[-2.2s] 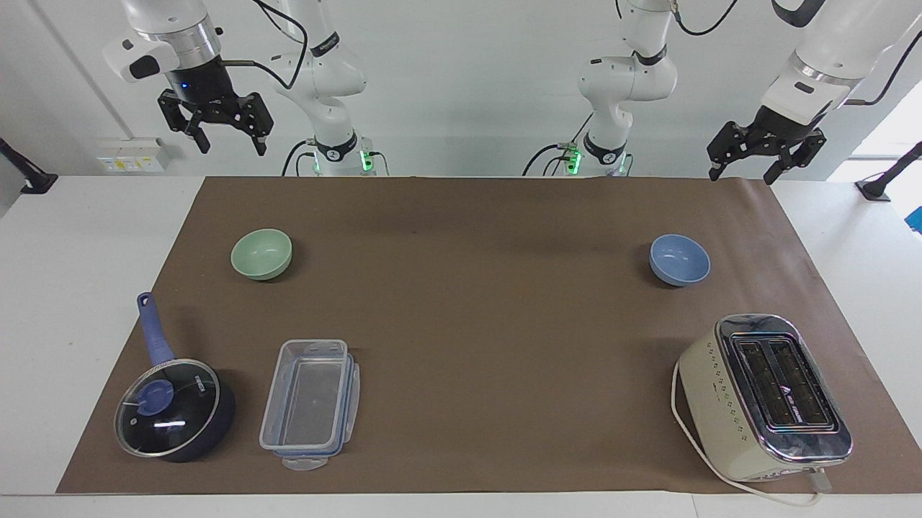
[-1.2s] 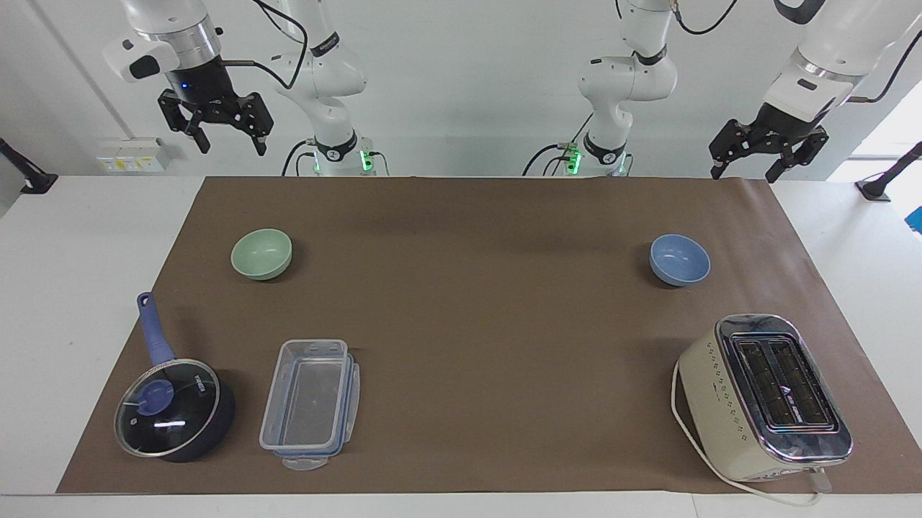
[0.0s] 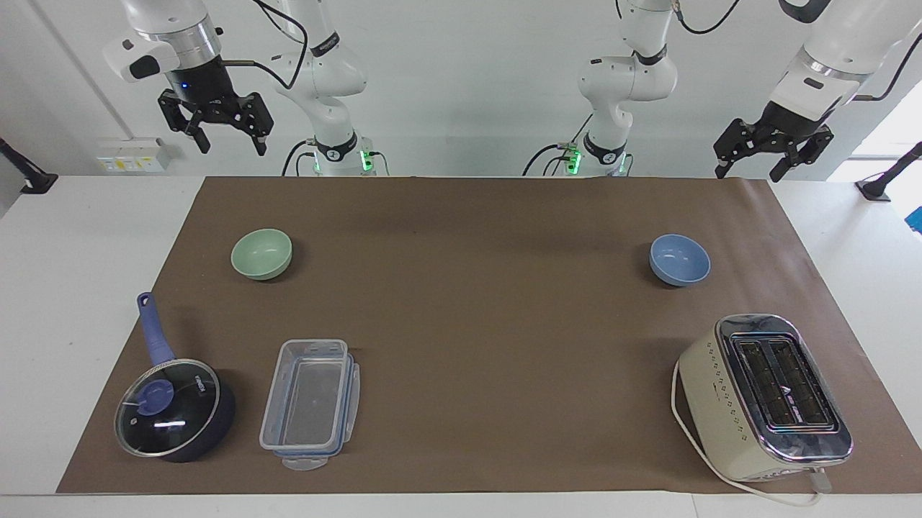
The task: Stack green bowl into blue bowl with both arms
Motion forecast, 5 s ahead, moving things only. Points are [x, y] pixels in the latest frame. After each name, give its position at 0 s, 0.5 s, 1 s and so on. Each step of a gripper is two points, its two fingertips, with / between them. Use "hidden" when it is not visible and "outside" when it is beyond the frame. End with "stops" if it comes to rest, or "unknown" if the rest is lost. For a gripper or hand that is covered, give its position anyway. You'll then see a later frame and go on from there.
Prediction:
blue bowl: [680, 259] [680, 259] [680, 259] [680, 259] [680, 259] [680, 259] [680, 259] [680, 254] [670, 247] [618, 239] [524, 242]
robot's left gripper: [723, 175]/[774, 177] [724, 175]/[774, 177] [728, 176]/[778, 178] [746, 201]/[793, 205] [731, 234]/[769, 241] [706, 252]/[736, 259] [694, 263]/[719, 268] [701, 266]/[704, 267] [700, 254]/[702, 254] [647, 250]/[648, 251] [545, 251]/[547, 251]

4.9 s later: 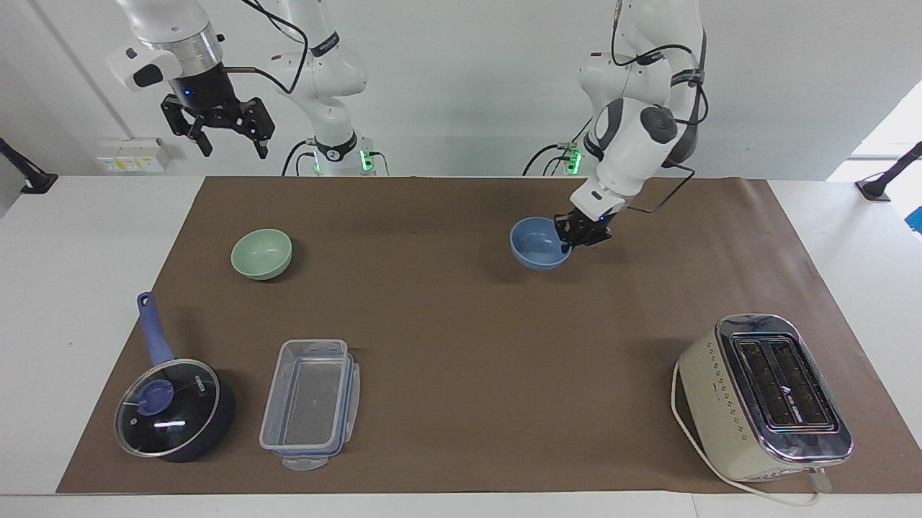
blue bowl: [540, 243] [480, 236] [466, 234] stops
robot's left gripper: [565, 253]/[566, 253] [496, 244]/[498, 245] [488, 242]/[489, 242] [479, 241]/[502, 246] [528, 254]/[566, 258] [641, 229]/[686, 235] [725, 201]/[780, 207] [730, 203]/[786, 208] [721, 197]/[775, 203] stops
robot's right gripper: [210, 153]/[262, 155] [210, 153]/[262, 155] [210, 152]/[262, 155] [210, 152]/[262, 155] [191, 165]/[242, 165] [202, 209]/[250, 206] [213, 241]/[256, 236] [221, 248]/[263, 242] [217, 262]/[256, 253] [219, 260]/[250, 250] [235, 258]/[238, 257]

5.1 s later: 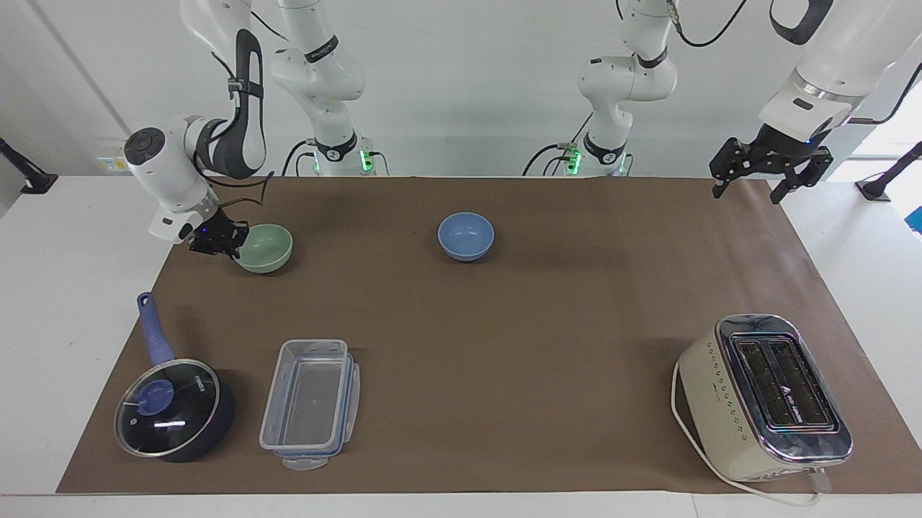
green bowl: [262, 249] [260, 242] [297, 235] [368, 227] [426, 212] [449, 209] [466, 215] [467, 221] [467, 226] stops
robot's right gripper: [234, 257]/[236, 256] [229, 251]/[231, 251] [264, 242]/[266, 242] [343, 234]/[345, 234] [399, 217]/[401, 217] [421, 213]/[423, 213] [437, 224]/[439, 223] [441, 232]/[443, 231] [439, 233]/[441, 233] [441, 236]/[443, 235] [433, 238]/[453, 232]

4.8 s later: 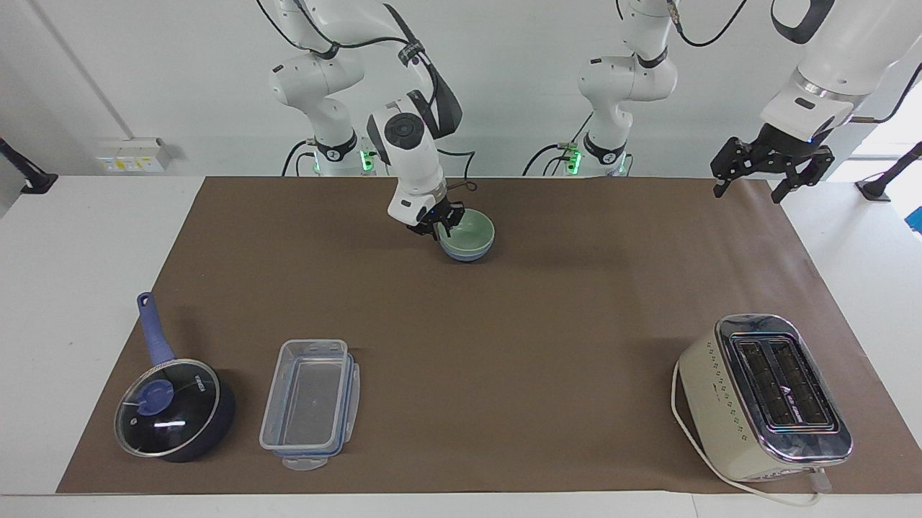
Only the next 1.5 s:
robot's right gripper: [437, 238]/[447, 236] [412, 228]/[450, 217] [327, 215]/[372, 211] [244, 190]/[292, 192]

